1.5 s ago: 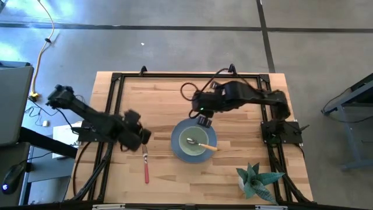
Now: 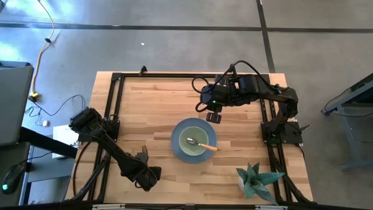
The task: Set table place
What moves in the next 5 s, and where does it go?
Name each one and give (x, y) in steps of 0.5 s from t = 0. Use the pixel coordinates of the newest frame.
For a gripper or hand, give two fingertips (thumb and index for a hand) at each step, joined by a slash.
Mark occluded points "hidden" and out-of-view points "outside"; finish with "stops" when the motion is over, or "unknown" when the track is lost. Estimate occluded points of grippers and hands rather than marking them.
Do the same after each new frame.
fork with red handle: (146, 164) (150, 158) (155, 152) (158, 146) (161, 140) (163, 136) stops
robot's left gripper: (141, 173)/(149, 174) (145, 171)/(147, 172) (153, 161)/(153, 161) (156, 153)/(156, 153) (160, 144)/(160, 144) (160, 142)/(161, 142) (157, 141)/(159, 141) (157, 121)/(158, 121) (143, 110)/(143, 110) (143, 113)/(143, 113) (147, 107)/(147, 107)
robot's right gripper: (206, 103)/(207, 97) (206, 103)/(207, 98) (206, 104)/(207, 98) (206, 104)/(207, 99) (206, 104)/(207, 99) (206, 104)/(207, 98) (206, 104)/(207, 98) (232, 86)/(232, 86) (251, 97)/(251, 97) (250, 109)/(250, 109) (251, 109)/(251, 109)

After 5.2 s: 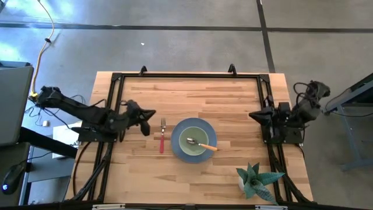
robot's left gripper: (155, 111)/(155, 111) (164, 113)/(164, 113) (164, 116)/(164, 116) (164, 116)/(164, 116) (157, 120)/(157, 120) (155, 119)/(155, 119) (155, 119)/(155, 119) (155, 119)/(155, 119) (148, 117)/(148, 117) stops
robot's right gripper: (250, 114)/(250, 114) (238, 113)/(238, 113) (223, 111)/(223, 111) (237, 109)/(237, 109) (241, 106)/(241, 106) stops

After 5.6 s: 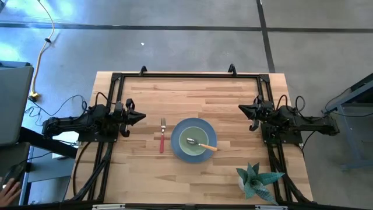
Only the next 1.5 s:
human hand: (1, 179)/(13, 178) (4, 176)/(15, 176) (6, 173)/(17, 173) (8, 171)/(18, 172)

